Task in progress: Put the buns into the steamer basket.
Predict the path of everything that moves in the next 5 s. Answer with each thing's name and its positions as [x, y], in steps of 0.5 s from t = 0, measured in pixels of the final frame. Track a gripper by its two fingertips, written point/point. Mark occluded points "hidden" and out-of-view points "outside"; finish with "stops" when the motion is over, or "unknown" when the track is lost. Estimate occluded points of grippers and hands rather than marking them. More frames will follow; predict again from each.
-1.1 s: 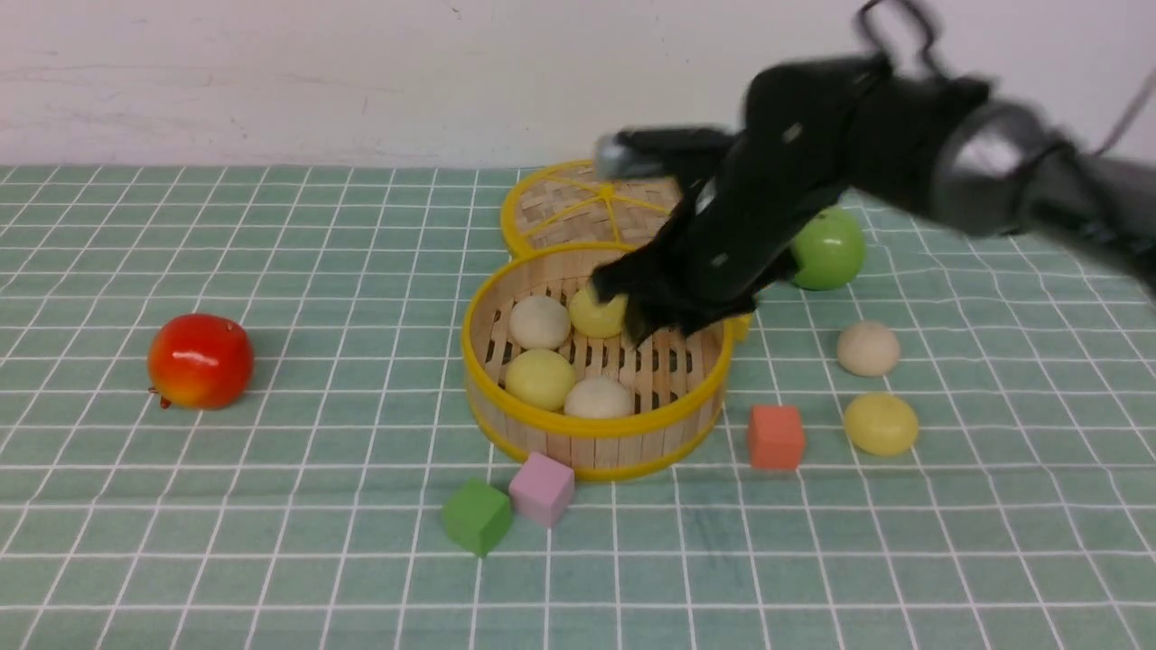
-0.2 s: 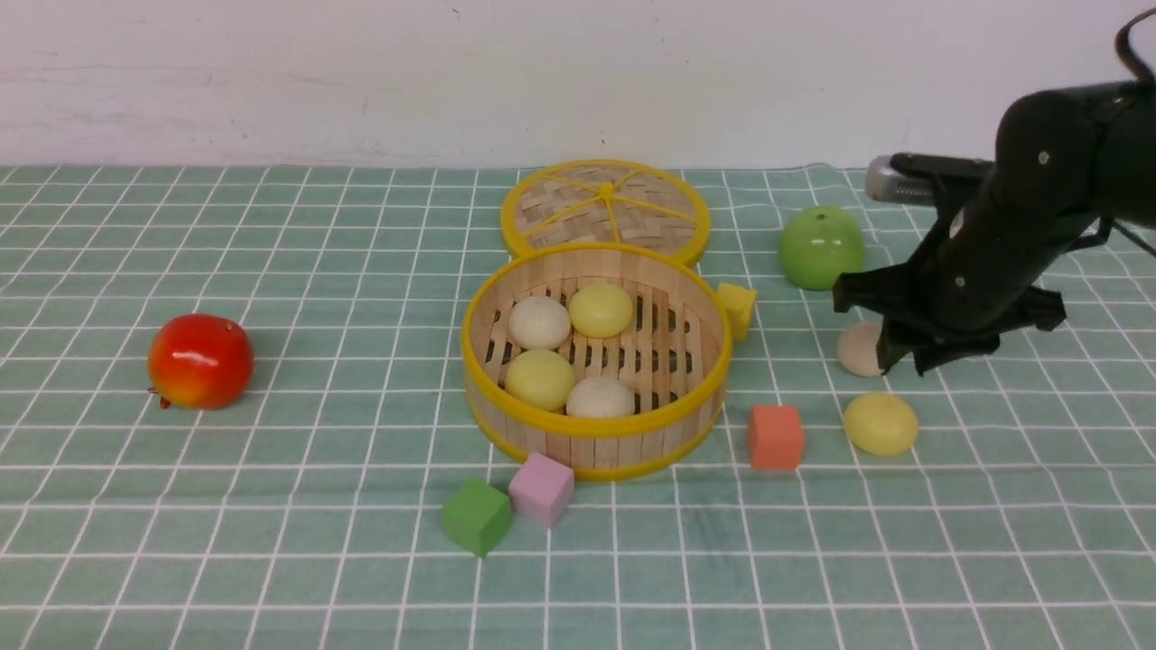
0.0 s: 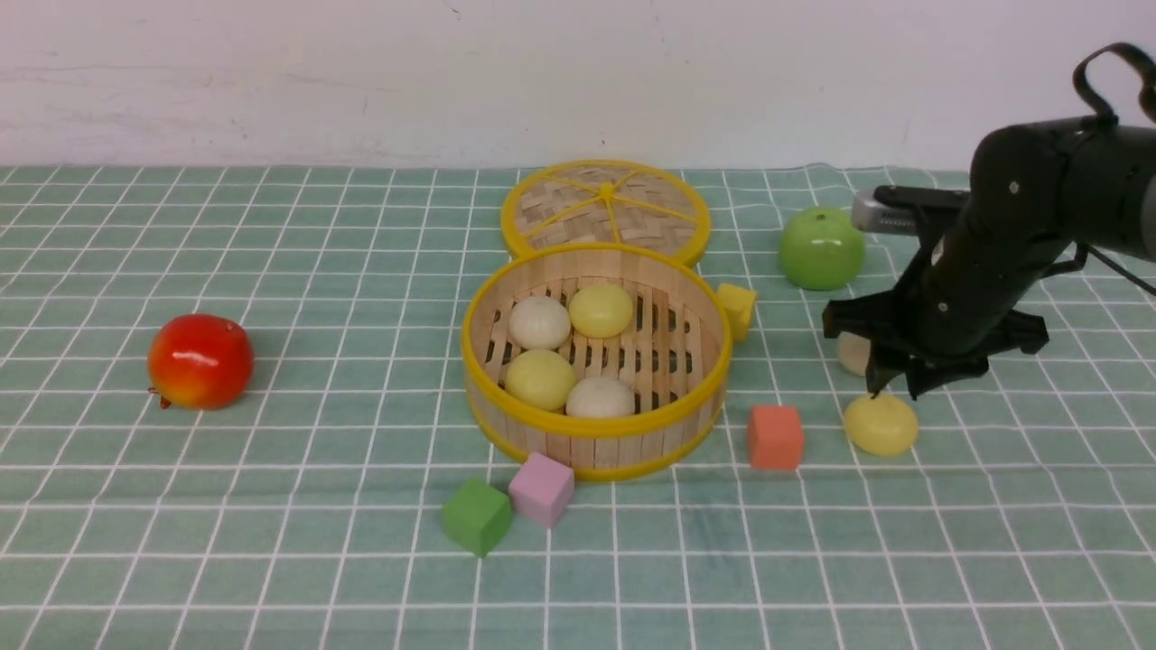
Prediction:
yellow bun: [881, 424] [881, 424] [860, 419] [751, 395] [665, 376] stops
white bun: [869, 348] [869, 348] [869, 348] [869, 348] [869, 348] [869, 348] [869, 348] [869, 348] [788, 287] [709, 286] [670, 317]
robot's right gripper: [869, 379]/[907, 382] [869, 404]/[897, 406] [875, 380]/[877, 381] [682, 287]/[684, 287] [659, 356]/[675, 355] [788, 245]/[839, 236] [858, 302]/[902, 303] [859, 334]/[882, 334] [848, 287]/[850, 287] [681, 265]/[684, 265] [667, 295]/[681, 293]

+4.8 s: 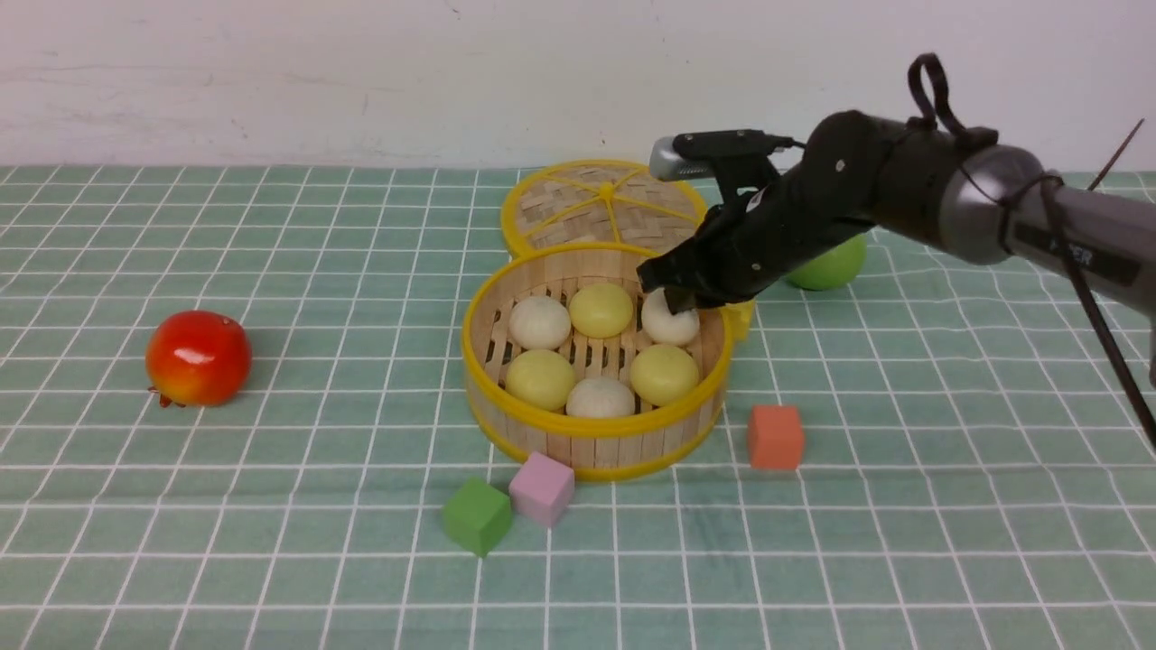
robot's right gripper: [673, 297]/[677, 296] [671, 263]/[715, 252] [922, 132]/[938, 130] [967, 107]/[967, 107] [1118, 92]/[1120, 91] outside outside outside stops

